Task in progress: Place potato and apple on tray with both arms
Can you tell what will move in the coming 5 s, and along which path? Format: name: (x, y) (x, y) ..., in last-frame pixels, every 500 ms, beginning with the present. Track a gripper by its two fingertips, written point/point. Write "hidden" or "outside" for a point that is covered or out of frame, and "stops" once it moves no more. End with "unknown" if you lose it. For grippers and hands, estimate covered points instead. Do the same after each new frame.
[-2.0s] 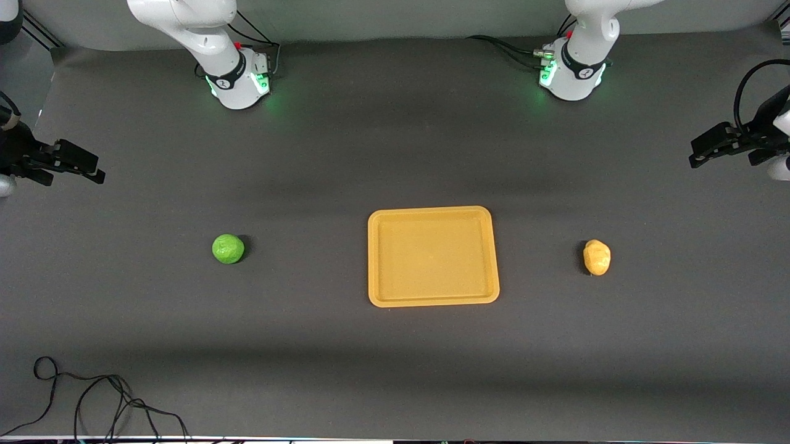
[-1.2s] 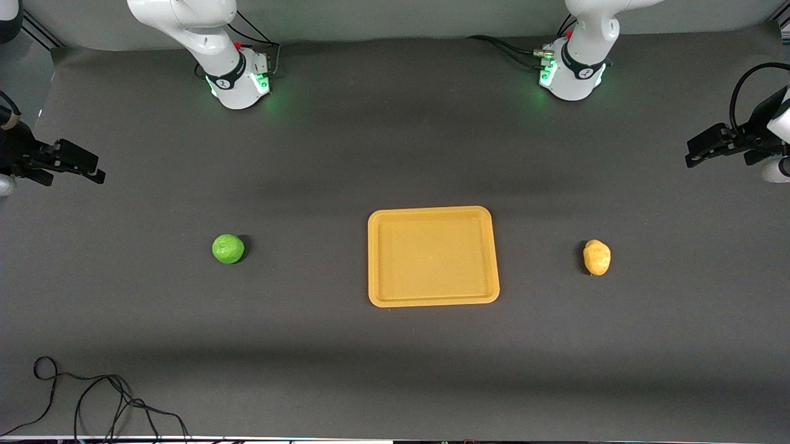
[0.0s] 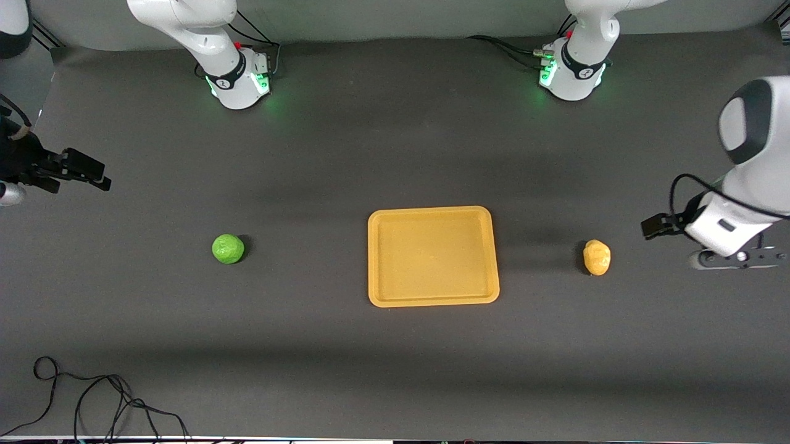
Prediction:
green apple: (228, 248) (228, 248) (228, 248) (228, 248) (228, 248) (228, 248) (228, 249) (226, 249) (216, 252) (234, 253) (267, 253)
yellow potato: (596, 257) (596, 257) (596, 257) (596, 258) (602, 257) (607, 250) (564, 238) (523, 232) hidden hidden hidden
robot's left gripper: (648, 235)/(695, 233) (610, 252)/(649, 249) (586, 258)/(620, 254) (579, 258)/(608, 255) (586, 260)/(608, 258) (609, 248)/(636, 245) (577, 232)/(608, 231) (505, 230)/(533, 226) (460, 242)/(485, 238) (455, 253)/(478, 249) (459, 257)/(480, 252)
robot's right gripper: (60, 188)/(107, 186) (98, 214)/(141, 211) (123, 228)/(164, 225) (160, 239)/(197, 236) (194, 244)/(227, 240) (201, 247)/(233, 242) (207, 247)/(236, 244) (212, 248)/(237, 245) (199, 249)/(225, 247) (219, 250)/(248, 247) (258, 246)/(288, 244)

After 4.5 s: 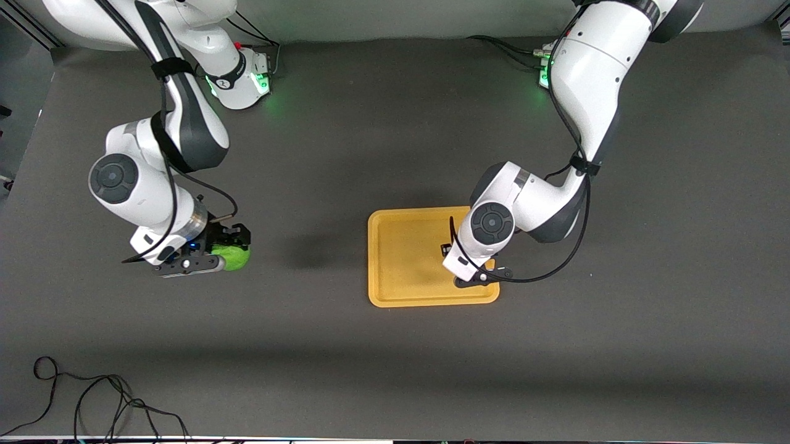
green apple: (231, 253) (264, 253) (297, 254) (354, 250) (416, 245) (418, 252) stops
robot's left gripper: (455, 253)/(478, 249) (459, 257)/(480, 252) (454, 259)/(486, 251) (485, 266)/(523, 261) (593, 266)/(640, 267) (664, 232)/(717, 228) (666, 215)/(716, 209) (660, 213)/(709, 208) (668, 210)/(716, 203) stops
robot's right gripper: (215, 250)/(244, 247) (256, 247)/(286, 244) (275, 250)/(305, 247) (345, 262)/(374, 260) (402, 243)/(428, 242) (397, 251)/(422, 251) (398, 255)/(424, 255) (400, 254)/(426, 255) (400, 254)/(425, 255) (398, 255)/(431, 256) (327, 278)/(366, 278)

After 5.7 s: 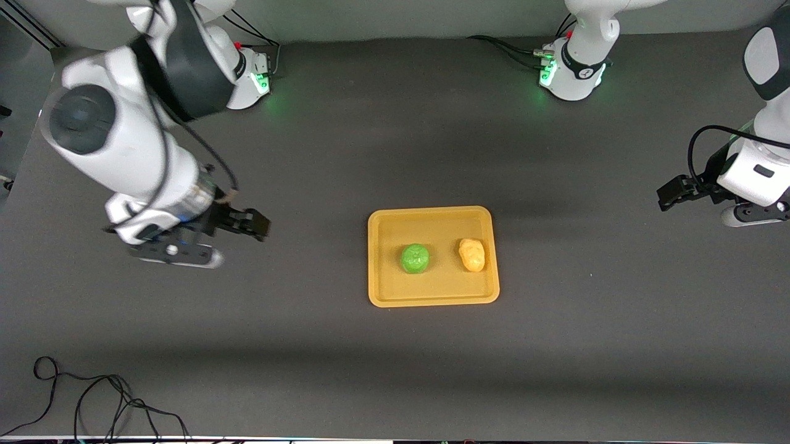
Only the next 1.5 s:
robot's right gripper: (211, 231)/(256, 236) (116, 195)/(162, 200) (69, 167)/(115, 170) (66, 172)/(113, 171)

